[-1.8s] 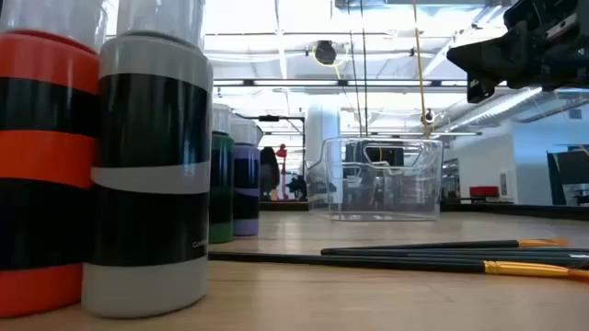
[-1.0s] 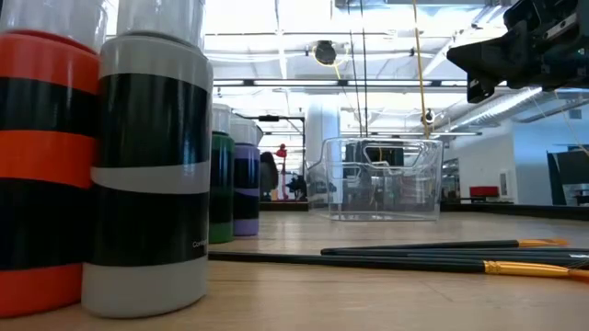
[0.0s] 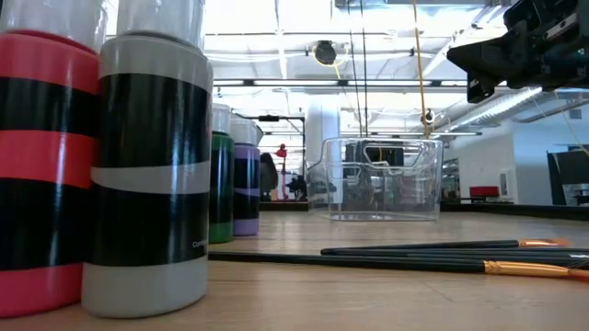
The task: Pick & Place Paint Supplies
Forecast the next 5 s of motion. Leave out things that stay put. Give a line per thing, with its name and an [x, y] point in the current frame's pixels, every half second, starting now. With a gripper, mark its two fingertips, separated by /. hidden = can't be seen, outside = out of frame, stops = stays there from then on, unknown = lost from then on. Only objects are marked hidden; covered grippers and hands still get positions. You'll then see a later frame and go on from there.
robot's left gripper: [152, 83]/[152, 82] [152, 83]/[152, 82] [152, 83]/[152, 82] [152, 83]/[152, 82] [152, 79]/[152, 78] [152, 68]/[152, 66] [163, 102]/[163, 102] [165, 95]/[164, 94] [165, 81]/[164, 81] stops
robot's right gripper: [449, 43]/[448, 43] [449, 43]/[448, 43] [449, 43]/[448, 43] [449, 43]/[448, 43] [449, 43]/[448, 43] [448, 38]/[448, 38] [447, 57]/[446, 57] [423, 59]/[422, 59] [420, 33]/[418, 36] [484, 88]/[463, 93] [563, 178]/[512, 175]

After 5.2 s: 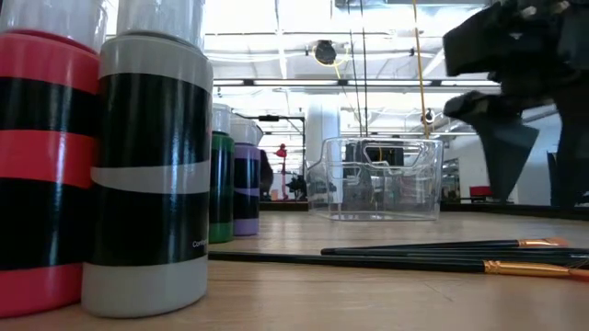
black paintbrush with copper ferrule: [445, 246] [445, 246] [446, 246] [445, 245] [425, 207] [362, 66] [302, 34] [242, 2] [218, 13] [212, 6] [214, 4]
robot's left gripper: [165, 81]/[165, 81] [164, 77]/[165, 77] [164, 77]/[164, 77] [164, 77]/[164, 77] [164, 77]/[164, 76] [164, 76]/[164, 75] [163, 67]/[163, 66] [160, 55]/[159, 54] [164, 58]/[163, 57] [179, 39]/[176, 32] outside
robot's right gripper: [562, 202]/[508, 195] [587, 252]/[526, 237] [587, 254]/[547, 244] [567, 257]/[556, 255] [516, 216]/[515, 216] [433, 71]/[433, 71] [318, 19]/[318, 19] [269, 57]/[269, 57] [243, 68]/[243, 68] [245, 66]/[245, 66] [245, 63]/[245, 63]

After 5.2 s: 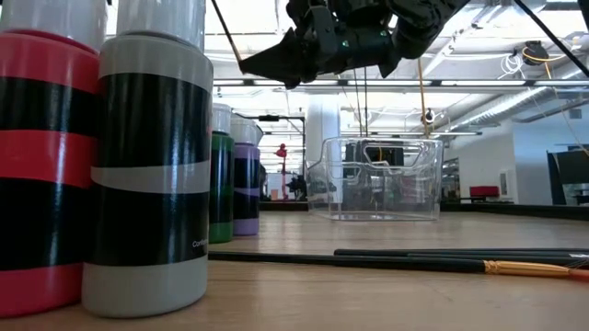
black paintbrush with copper ferrule: [214, 5] [212, 5] [210, 17] hidden hidden hidden hidden hidden hidden hidden hidden
robot's left gripper: outside outside outside [191, 12]/[191, 12] [184, 64]/[184, 64] [187, 120]/[187, 120] [187, 128]/[187, 127] [196, 66]/[194, 62] [148, 6]/[147, 6] [146, 38]/[146, 38] [156, 74]/[155, 73]
robot's right gripper: [246, 67]/[246, 67] [246, 67]/[246, 67] [256, 85]/[256, 86] [326, 66]/[325, 67] [386, 66]/[386, 66] [389, 62]/[389, 62] [389, 63]/[389, 63] [389, 63]/[389, 63] [390, 69]/[390, 69] [387, 60]/[387, 60] [429, 63]/[429, 63]

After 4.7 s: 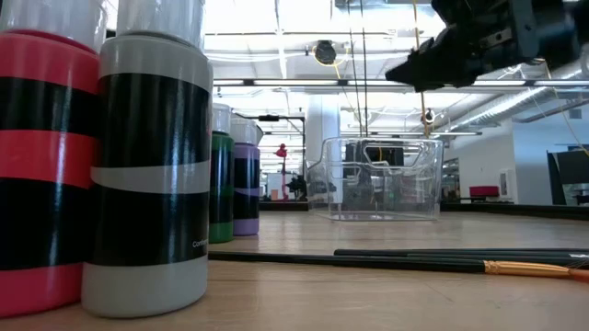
black paintbrush with gold ferrule: [508, 253] [508, 253] [508, 253] [508, 253] [508, 253] [506, 252] [505, 251] [512, 229] [466, 102] hidden hidden
thin dark fine-tipped paintbrush: [492, 250] [492, 250] [492, 250] [492, 250] [492, 250] [492, 249] [492, 248] [483, 242] [463, 235] [446, 231] [435, 228]
robot's left gripper: [152, 54]/[152, 54] [156, 69]/[155, 69] [155, 61]/[154, 60] [155, 61]/[154, 60] [155, 62]/[155, 62] [155, 62]/[155, 61] [155, 61]/[155, 61] [155, 61]/[155, 61] [155, 61]/[155, 61] [158, 60]/[157, 60] [151, 32]/[150, 31]
robot's right gripper: [387, 69]/[387, 69] [477, 99]/[476, 99] outside outside outside outside outside outside outside outside [315, 52]/[315, 52]

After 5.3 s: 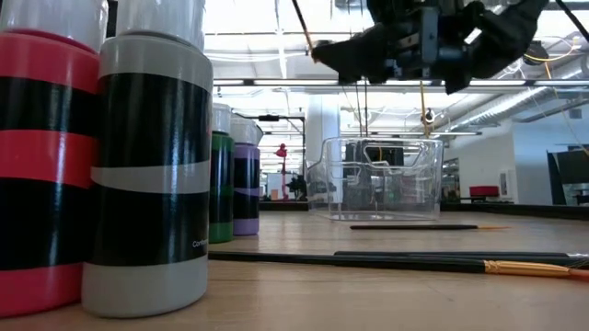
robot's left gripper: [165, 25]/[164, 24] outside outside outside outside outside [184, 2]/[184, 2] [187, 62]/[187, 62] [190, 113]/[190, 113] [190, 127]/[190, 127] [190, 128]/[190, 127]
robot's right gripper: [314, 47]/[314, 47] [315, 29]/[315, 29] [308, 37]/[308, 37] [305, 41]/[305, 41] [305, 44]/[305, 44] [311, 86]/[308, 88] [338, 84]/[330, 88] [337, 67]/[329, 72] [333, 58]/[325, 63] stops

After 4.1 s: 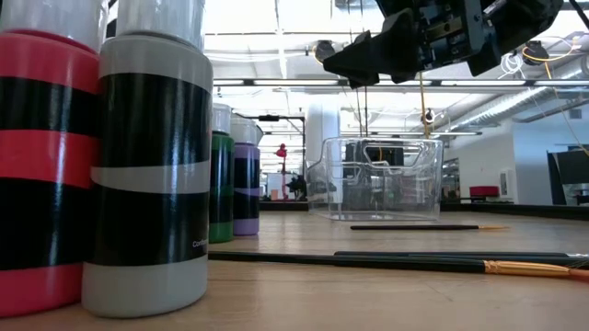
robot's left gripper: [189, 118]/[189, 118] [190, 128]/[190, 128] [190, 126]/[191, 125] [198, 25]/[195, 17] [185, 60]/[185, 60] [174, 61]/[174, 61] [174, 57]/[174, 56] stops
robot's right gripper: [333, 58]/[325, 63] [334, 58]/[325, 63] [334, 58]/[325, 63] [334, 58]/[325, 64] [329, 46]/[321, 51] [315, 26]/[313, 27] [439, 75]/[434, 78] [494, 173]/[483, 168] [499, 203]/[488, 196] [502, 225]/[492, 219] [518, 232]/[510, 229]

